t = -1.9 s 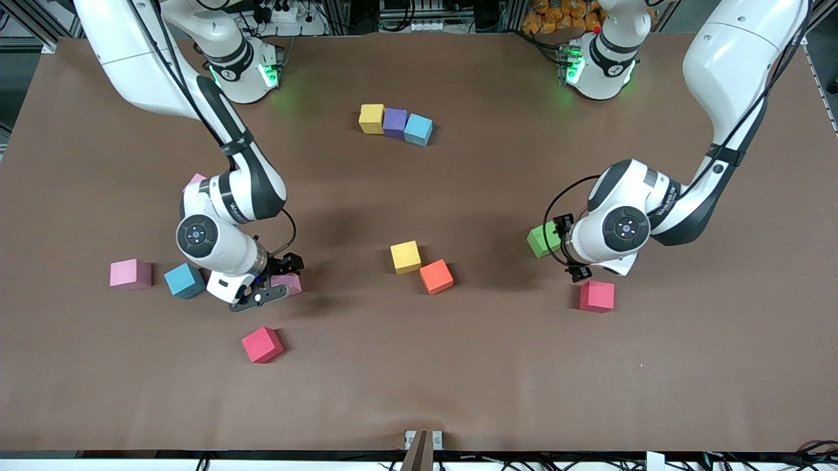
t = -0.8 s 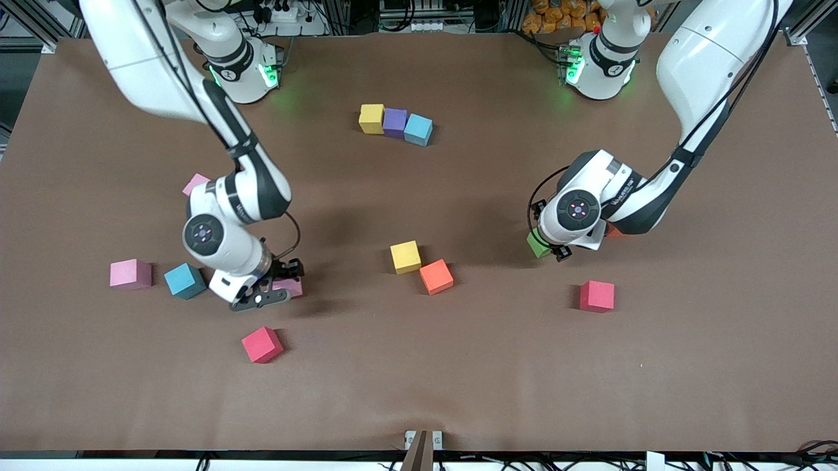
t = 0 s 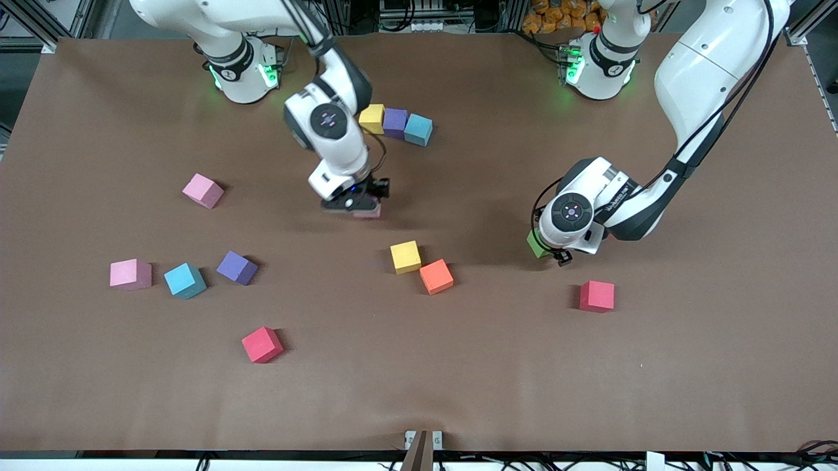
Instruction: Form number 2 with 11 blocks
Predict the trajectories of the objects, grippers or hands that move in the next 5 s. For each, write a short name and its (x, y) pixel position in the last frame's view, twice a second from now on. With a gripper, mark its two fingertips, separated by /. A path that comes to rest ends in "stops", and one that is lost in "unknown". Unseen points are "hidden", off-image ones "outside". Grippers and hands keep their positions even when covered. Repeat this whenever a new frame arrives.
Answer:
pink block: (367, 205) (386, 189) (403, 173) (408, 166) (413, 159) (415, 154) stops
green block: (543, 241) (541, 247) (538, 253) (533, 254) stops
robot's left gripper: (558, 255)/(542, 226) (553, 253)/(544, 234) (545, 264)/(541, 244) (536, 266)/(537, 246) (532, 271)/(539, 252) stops
robot's right gripper: (356, 200)/(378, 200) (382, 174)/(404, 176) (393, 168)/(414, 171) (399, 161)/(419, 163) (403, 154)/(423, 156) (405, 150)/(426, 151) stops

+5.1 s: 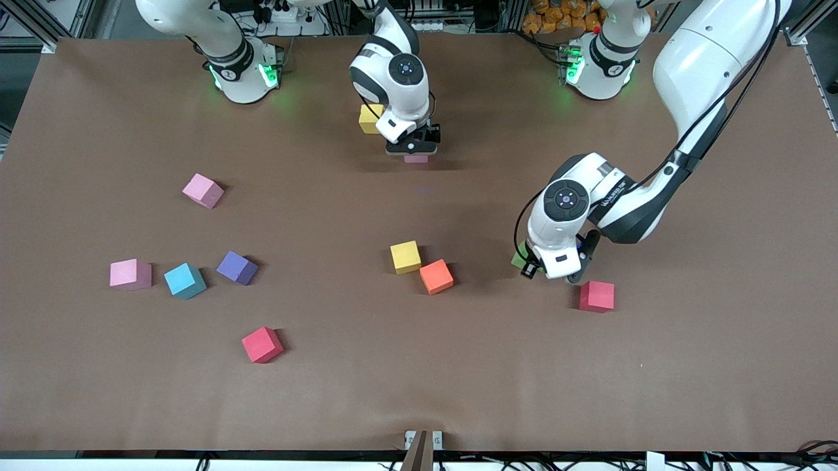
green block: (528, 256) (528, 256) (509, 250) (474, 234) (435, 211) (417, 191) (419, 180) (413, 175) stops
robot's left gripper: (530, 271)/(539, 253) (530, 271)/(539, 253) (513, 265)/(525, 249) (466, 246)/(484, 235) (426, 223)/(445, 218) (404, 192)/(423, 193) (411, 187)/(429, 188) (403, 179)/(421, 179) stops
robot's right gripper: (401, 146)/(428, 146) (399, 147)/(429, 146) (398, 144)/(430, 144) (392, 142)/(425, 142) (339, 126)/(376, 124) (272, 139)/(313, 140) (222, 225)/(265, 227) (225, 284)/(266, 277) (229, 314)/(267, 300) (223, 341)/(260, 328) (231, 357)/(268, 344)

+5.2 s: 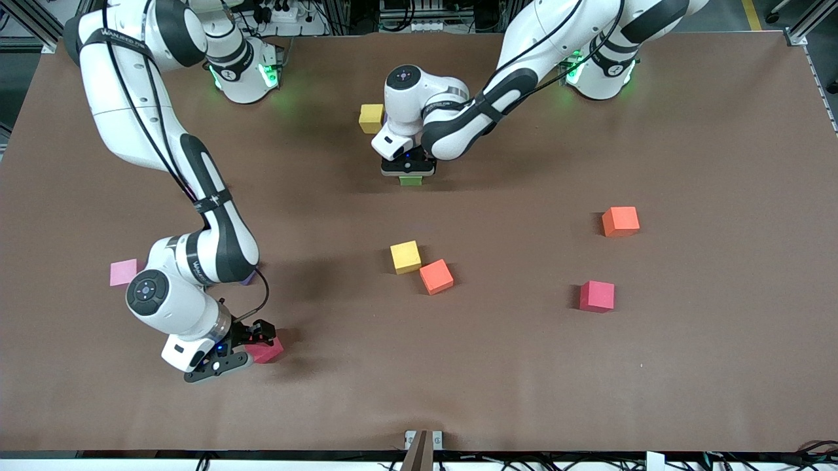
red block: (262, 345) (262, 345) (262, 345) (262, 345) (262, 345) (264, 346) (263, 341) (258, 322) (261, 294) (283, 258) (320, 212)
robot's left gripper: (401, 180)/(419, 180) (401, 180)/(420, 180) (402, 180)/(420, 179) (404, 179)/(423, 179) (405, 179)/(424, 178) (406, 178)/(424, 178) (404, 175)/(434, 174) (396, 178)/(428, 176) (394, 193)/(428, 187) (423, 237)/(457, 224) (482, 272)/(515, 254)
robot's right gripper: (233, 356)/(269, 343) (237, 355)/(273, 342) (240, 355)/(275, 340) (237, 357)/(271, 341) (243, 359)/(274, 343) (251, 358)/(272, 348) (256, 349)/(277, 343) (243, 329)/(265, 324) (245, 301)/(266, 296) (271, 261)/(289, 247) (315, 217)/(325, 198)

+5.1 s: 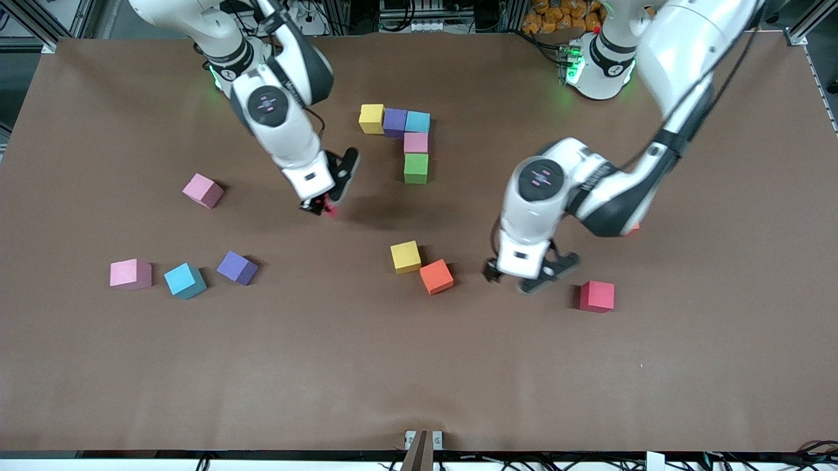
red block: (329, 201) (361, 185) (385, 171) stops
robot's left gripper: (499, 280)/(532, 261) (570, 302)/(607, 289) (577, 298)/(615, 297) (593, 299)/(631, 300) (586, 299)/(622, 300) (582, 299)/(618, 301) (585, 291)/(621, 293) (584, 290)/(620, 292) (585, 293)/(617, 295) (589, 295)/(612, 296) (583, 303)/(605, 298)
robot's right gripper: (326, 209)/(334, 191) (362, 191)/(363, 173) (389, 177)/(388, 160) (393, 172)/(391, 156) stops

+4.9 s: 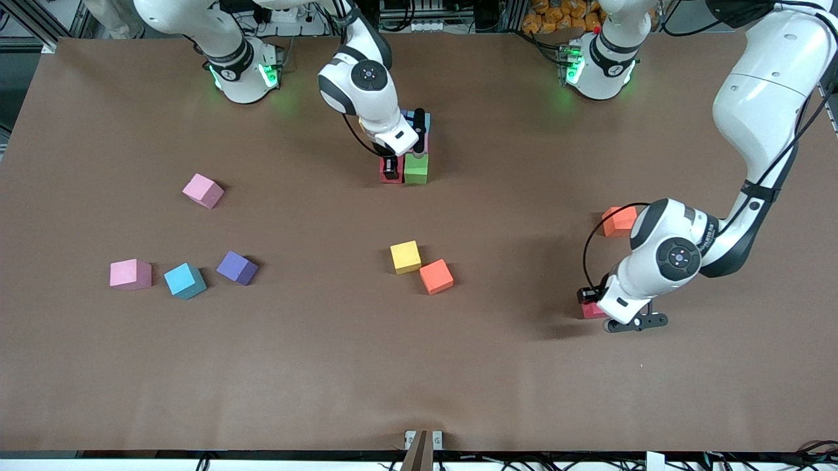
red block: (597, 304) (585, 306) (567, 300) (535, 281) hidden (415, 179) (384, 166) (361, 160) (361, 164) stops
robot's left gripper: (586, 302)/(608, 298) (572, 306)/(593, 297) (552, 299)/(570, 288) (522, 284)/(538, 269) (475, 243)/(488, 225) (416, 194)/(425, 174) (377, 178)/(382, 159) (349, 166)/(355, 148) (350, 173)/(354, 155) (353, 169)/(355, 151) (359, 170)/(360, 152)
robot's right gripper: (395, 177)/(395, 159) (395, 181)/(396, 152) (394, 175)/(396, 147) (360, 181)/(368, 150) (269, 231)/(295, 203) (225, 257)/(261, 239) (205, 271)/(240, 268) (216, 260)/(240, 278) (216, 255)/(238, 275) (219, 252)/(242, 272) (223, 258)/(245, 277)

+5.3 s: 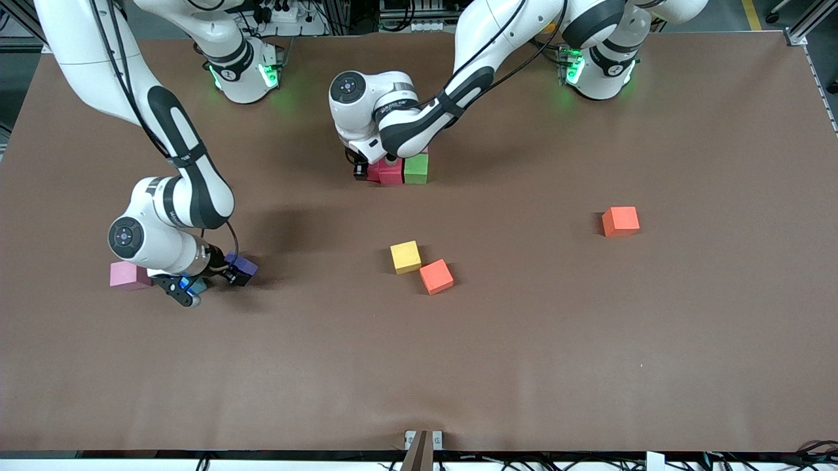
purple block: (237, 268) (236, 271) (222, 274) (218, 274) (222, 273) (232, 269) (285, 245) (339, 215) (360, 202) (366, 196) (368, 192)
robot's left gripper: (363, 176)/(364, 158) (366, 177)/(367, 159) (366, 177)/(367, 159) (365, 178)/(366, 156) (365, 180)/(367, 151) (367, 176)/(369, 146) (416, 239)/(409, 206) (460, 289)/(445, 255) (451, 290)/(437, 257) stops
robot's right gripper: (227, 262)/(247, 278) (230, 266)/(245, 277) (206, 272)/(226, 278) (207, 272)/(228, 277) (211, 273)/(233, 277) (218, 269)/(240, 273) (271, 244)/(293, 246) (330, 211)/(352, 210) (360, 199)/(380, 198) (359, 192)/(378, 193) (360, 189)/(379, 191)

